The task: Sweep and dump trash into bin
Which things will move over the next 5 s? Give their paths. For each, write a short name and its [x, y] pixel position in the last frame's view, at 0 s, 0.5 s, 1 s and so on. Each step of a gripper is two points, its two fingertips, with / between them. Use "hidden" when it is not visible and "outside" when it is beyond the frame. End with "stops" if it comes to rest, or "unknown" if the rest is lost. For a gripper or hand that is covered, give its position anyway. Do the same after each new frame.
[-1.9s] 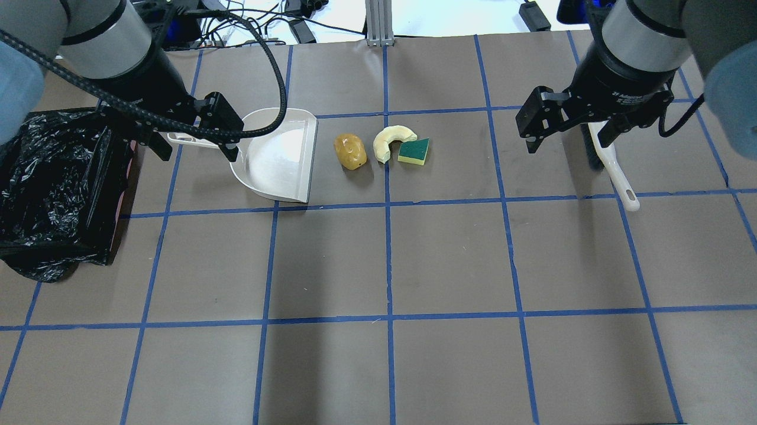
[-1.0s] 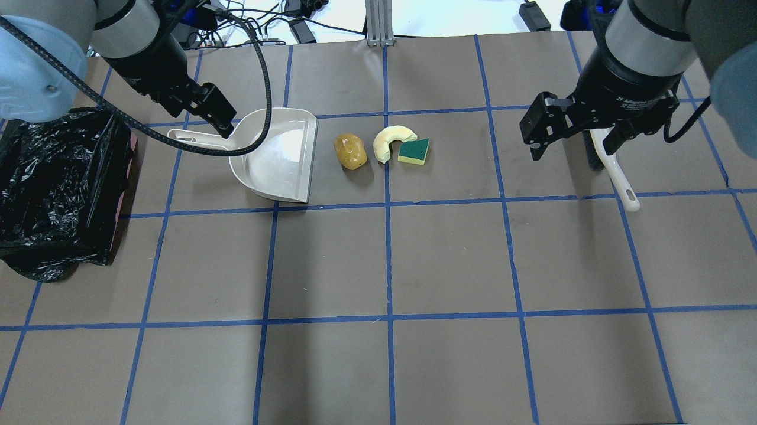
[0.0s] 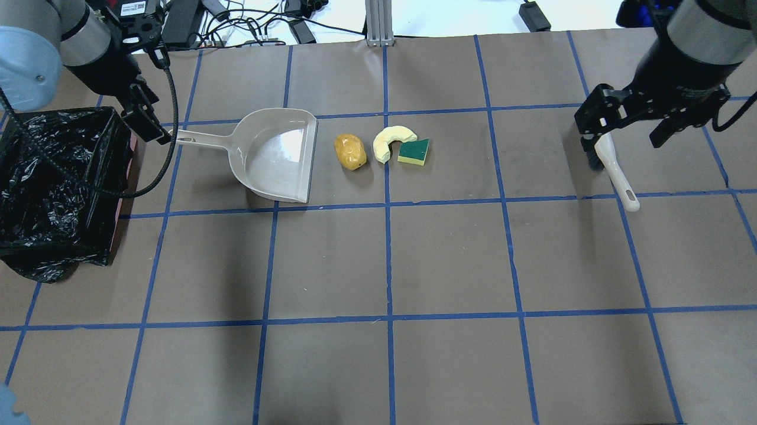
white brush with black bristles: [606, 150] [606, 150] [606, 150] [606, 150] [606, 150] [606, 150] [606, 150] [606, 150] [600, 148] [582, 143] [546, 139]
robot's left gripper: [173, 109]/[176, 146] [197, 113]/[192, 148] [206, 119]/[201, 153] [207, 125]/[203, 157] [205, 128]/[202, 158] [202, 136]/[200, 156] [200, 141]/[199, 153] [214, 139]/[212, 151] stops
robot's right gripper: [610, 146]/[672, 145] [631, 148]/[686, 144] [614, 167]/[662, 163] [605, 179]/[650, 175] [599, 184]/[641, 181] [603, 189]/[642, 187] [606, 191]/[640, 190] [607, 191]/[636, 192] [613, 189]/[630, 190] [609, 187]/[621, 186] [552, 176]/[563, 175]

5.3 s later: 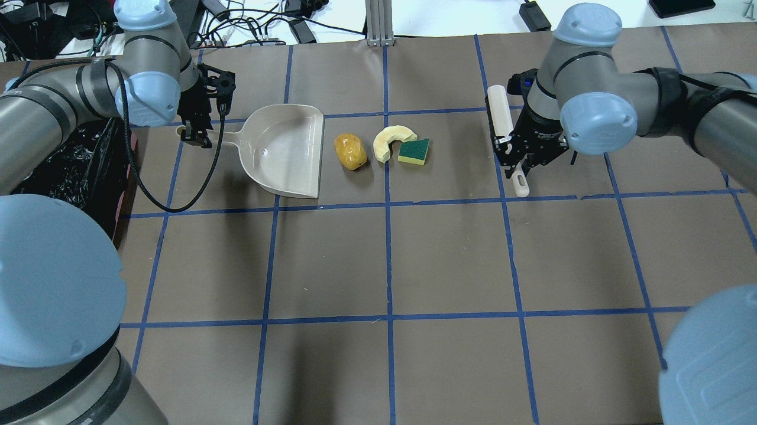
white brush with black bristles: [505, 136] [471, 144] [439, 151] [424, 153] [396, 151] [353, 151] [321, 151] [305, 151] [289, 150] [289, 140] [291, 129]
yellow-brown potato: [350, 151] [350, 151] [350, 151] [350, 151] [340, 151] [319, 158] [297, 163] hidden hidden hidden [275, 174]
pale curved pastry: [392, 139] [392, 139] [392, 139] [392, 139] [371, 135] [328, 127] [302, 124] [286, 127] hidden hidden hidden
green and yellow sponge: [414, 151] [414, 151] [413, 151] [405, 151] [380, 148] [338, 142] [308, 142] [288, 144] [271, 140] [270, 130] [272, 119]
robot's right gripper: [510, 175]/[522, 175] [466, 181]/[478, 182] [435, 191]/[447, 192] [411, 194]/[422, 196] [377, 190]/[388, 192] [344, 191]/[355, 193] [312, 192]/[324, 195] [285, 190]/[297, 194] [269, 186]/[280, 191] [273, 170]/[285, 175] [277, 163]/[290, 168]

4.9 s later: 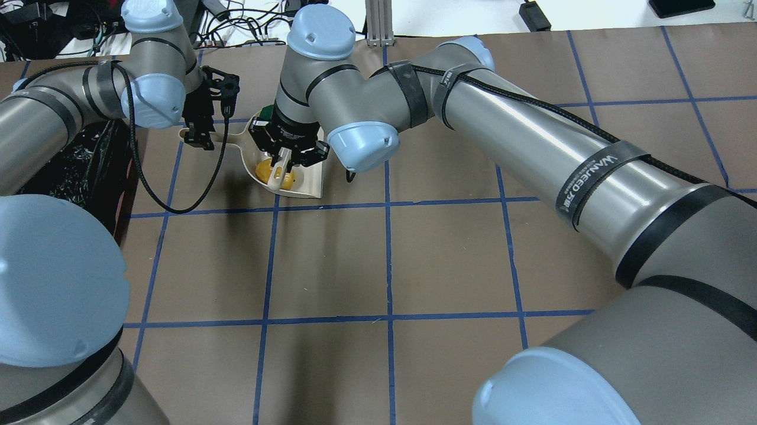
white brush with black bristles: [291, 129] [294, 128] [293, 137] [292, 145] [295, 146] [295, 149] [294, 156] [292, 166] [290, 175] [285, 178] [281, 172]
robot's right gripper: [276, 164]/[289, 168] [291, 168]/[303, 171] [288, 180]/[301, 183] [282, 180]/[295, 183] [287, 185]/[300, 188] [288, 188]/[301, 190] [301, 189]/[313, 190] [303, 196]/[315, 197] [283, 212]/[295, 214] [266, 213]/[278, 217] [254, 201]/[266, 206]

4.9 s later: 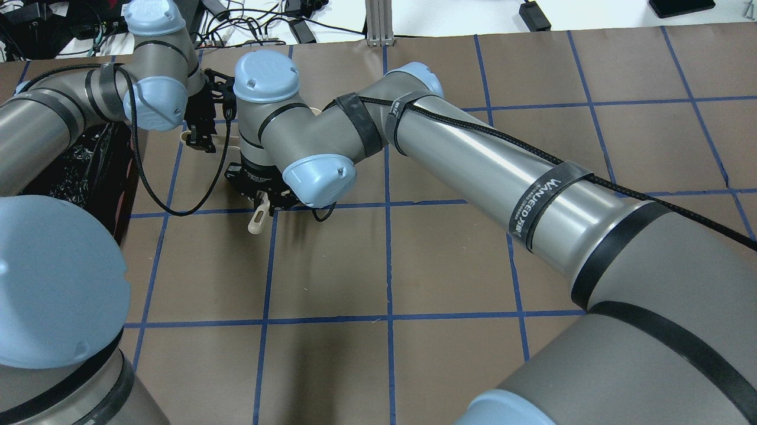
white dustpan: [277, 151] [277, 151] [277, 151] [276, 149] [272, 143] [262, 136] [218, 120] [168, 114] [69, 142] [16, 163] [9, 172]
white brush with black bristles: [282, 174] [275, 164] [269, 156] [310, 138] [393, 118] [466, 106] [554, 121] [592, 137] [600, 138] stops
yellow-brown potato: hidden [279, 176] [279, 176] [276, 173] [269, 165] [260, 159] [215, 144] [165, 140] [58, 173] [2, 195] hidden
pale curved pastry: hidden hidden hidden hidden [287, 124] [277, 117] [235, 100] [188, 93] [88, 118] [31, 137] [21, 147]
green and yellow sponge: hidden hidden [303, 164] [301, 161] [293, 151] [283, 144] [240, 127] [191, 121] [86, 150] [25, 171] [10, 180]
robot's left gripper: [213, 141]/[211, 153] [213, 141]/[212, 153] [213, 141]/[211, 152] [214, 140]/[212, 152] [206, 136]/[204, 148] [185, 131]/[184, 143] [134, 118]/[133, 130] [66, 118]/[63, 131] outside outside outside
robot's right gripper: [255, 202]/[268, 207] [243, 192]/[254, 200] [227, 181]/[238, 191] [266, 163]/[276, 172] [369, 153]/[382, 159] [503, 146]/[517, 148] [576, 161]/[590, 162] [599, 176]/[612, 177] [612, 176]/[625, 176] stops

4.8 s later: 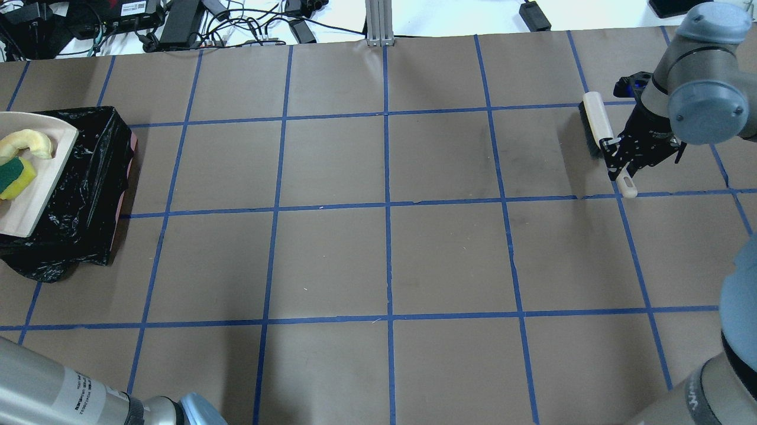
white dustpan: [9, 170] [9, 174] [10, 173] [11, 172] [11, 165] [11, 160] [9, 156] [10, 149] [11, 144] [15, 141] [29, 136]
green and yellow sponge: [14, 177] [6, 182] [6, 182] [12, 183] [15, 180] [14, 176] [12, 171] [46, 203] [69, 224] stops
robot's right gripper: [612, 178]/[625, 177] [612, 178]/[624, 178] [611, 178]/[624, 178] [610, 178]/[624, 177] [603, 169]/[640, 167] [614, 147]/[662, 144] [630, 118]/[687, 114] [573, 99]/[633, 91] [519, 117]/[577, 107] [512, 120]/[571, 108] [512, 122]/[571, 111]

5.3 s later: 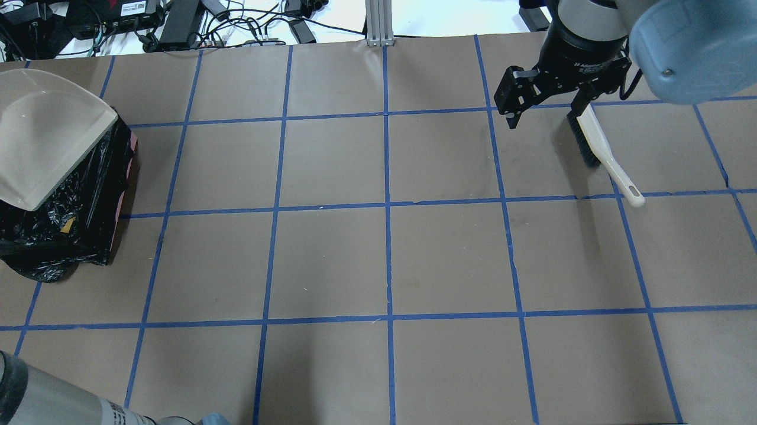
white dustpan: [38, 132] [87, 113] [155, 103] [230, 108] [258, 135] [269, 151] stops
robot's left gripper: outside [17, 67]/[8, 82] [105, 77]/[101, 91] [158, 105]/[157, 118] [189, 129]/[187, 141] [203, 142]/[201, 154] [202, 143]/[200, 154] [203, 147]/[201, 158] [202, 143]/[200, 155] [202, 142]/[201, 154] [199, 125]/[198, 146]
robot's right gripper: [512, 124]/[571, 113] [513, 123]/[573, 113] [514, 124]/[576, 118] [520, 125]/[582, 120] [524, 128]/[587, 124] [524, 129]/[587, 125] [524, 130]/[586, 125] [523, 131]/[585, 127] [523, 131]/[585, 126] [525, 121]/[588, 116] [526, 115]/[589, 110]

